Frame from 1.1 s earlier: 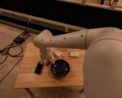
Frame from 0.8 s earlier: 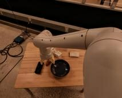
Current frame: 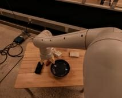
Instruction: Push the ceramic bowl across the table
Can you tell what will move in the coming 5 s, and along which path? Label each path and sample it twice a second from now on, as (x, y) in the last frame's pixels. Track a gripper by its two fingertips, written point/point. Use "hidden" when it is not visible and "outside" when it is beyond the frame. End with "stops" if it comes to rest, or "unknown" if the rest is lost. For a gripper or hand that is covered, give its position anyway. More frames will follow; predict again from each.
black ceramic bowl: (60, 69) (60, 69) (60, 69) (60, 69) (60, 69) (60, 69) (60, 69) (62, 68) (66, 68) (72, 67) (76, 67)
robot's right gripper: (43, 65)/(55, 64) (43, 65)/(55, 64) (43, 65)/(55, 64) (43, 65)/(55, 63) (43, 65)/(55, 64) (47, 69)/(58, 66) (48, 72)/(58, 69) (51, 72)/(61, 70) (57, 70)/(67, 69) (62, 69)/(72, 69) (66, 69)/(76, 69)

